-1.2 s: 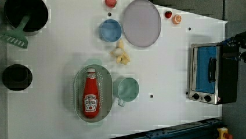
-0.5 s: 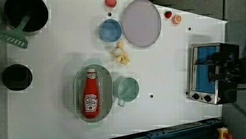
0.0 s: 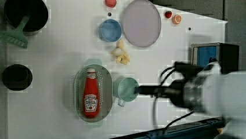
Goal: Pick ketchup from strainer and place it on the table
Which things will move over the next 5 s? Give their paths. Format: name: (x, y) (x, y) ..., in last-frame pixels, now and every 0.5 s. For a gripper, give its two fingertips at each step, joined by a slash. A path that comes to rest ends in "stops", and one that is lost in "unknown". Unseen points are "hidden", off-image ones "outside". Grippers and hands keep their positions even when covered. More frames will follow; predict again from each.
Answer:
red ketchup bottle: (91, 95) (91, 95) (91, 95) (91, 95) (91, 96) (91, 97) (109, 94) (136, 76) (179, 59) (183, 69) (169, 72)
robot gripper: (135, 90)/(139, 91) (94, 108)/(97, 114) (87, 102)/(92, 104) (84, 100)/(89, 100) (84, 96)/(88, 96) (85, 96)/(88, 97) (103, 94)/(107, 94) (131, 74)/(135, 75) (175, 56)/(181, 60) (181, 65)/(189, 71) (167, 69)/(174, 75)

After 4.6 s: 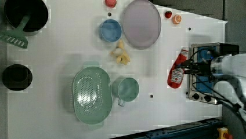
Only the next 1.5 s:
red ketchup bottle: (178, 70) (165, 72) (159, 73) (159, 73)
robot gripper: (176, 67)/(183, 71) (163, 71)/(171, 76) (168, 65)/(179, 73) (207, 51)/(215, 65)

